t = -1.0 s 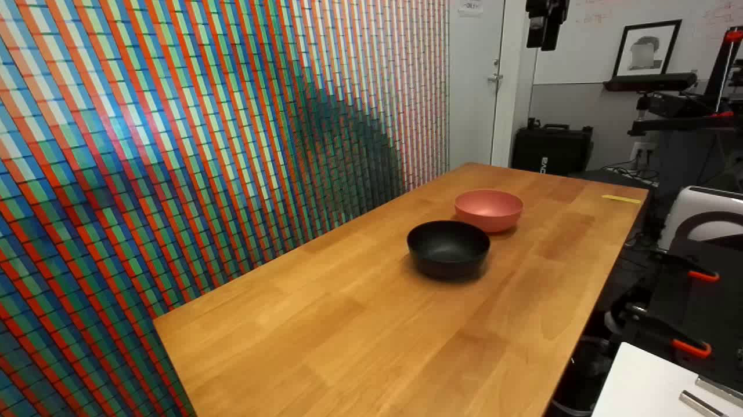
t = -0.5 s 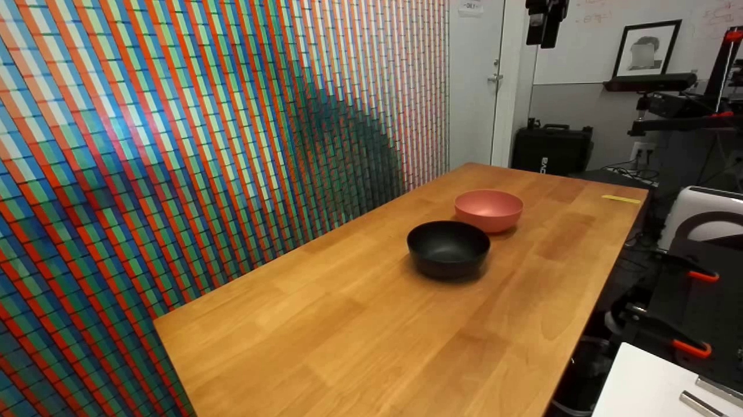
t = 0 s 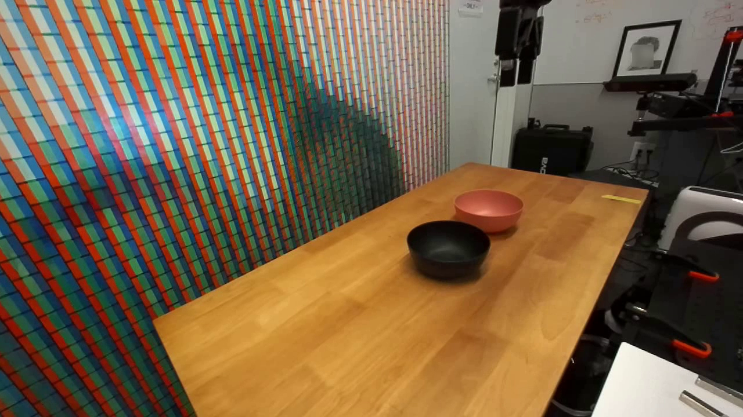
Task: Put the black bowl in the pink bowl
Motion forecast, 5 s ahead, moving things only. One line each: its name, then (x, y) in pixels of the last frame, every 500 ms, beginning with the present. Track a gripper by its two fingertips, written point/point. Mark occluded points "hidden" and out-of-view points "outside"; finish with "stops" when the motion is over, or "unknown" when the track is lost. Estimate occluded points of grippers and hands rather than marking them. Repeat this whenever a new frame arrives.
black bowl: (448, 249) (448, 249) (448, 249) (448, 249) (448, 249) (445, 247) (428, 234) (412, 220) (406, 185) (450, 166) (476, 164)
gripper: (522, 85)/(507, 88) (482, 153)/(462, 166) (464, 190)/(444, 205) (467, 210)/(447, 227) (470, 223)/(451, 240) (464, 232)/(456, 239) (455, 224)/(452, 226) (438, 205)/(436, 206) (435, 173)/(433, 174) (481, 153)/(478, 154) (510, 150)/(507, 151)

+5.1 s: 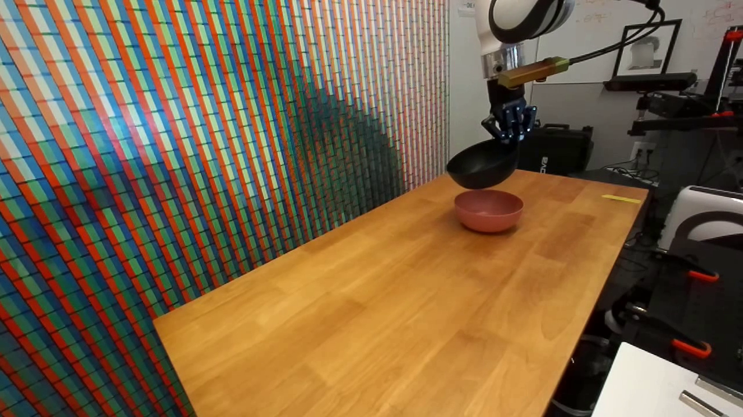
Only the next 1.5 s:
black bowl: (483, 164) (485, 170) (491, 205) (491, 205)
gripper: (516, 152)/(512, 153) (516, 157)/(512, 158) (522, 154)/(499, 160) (500, 147)/(470, 153)

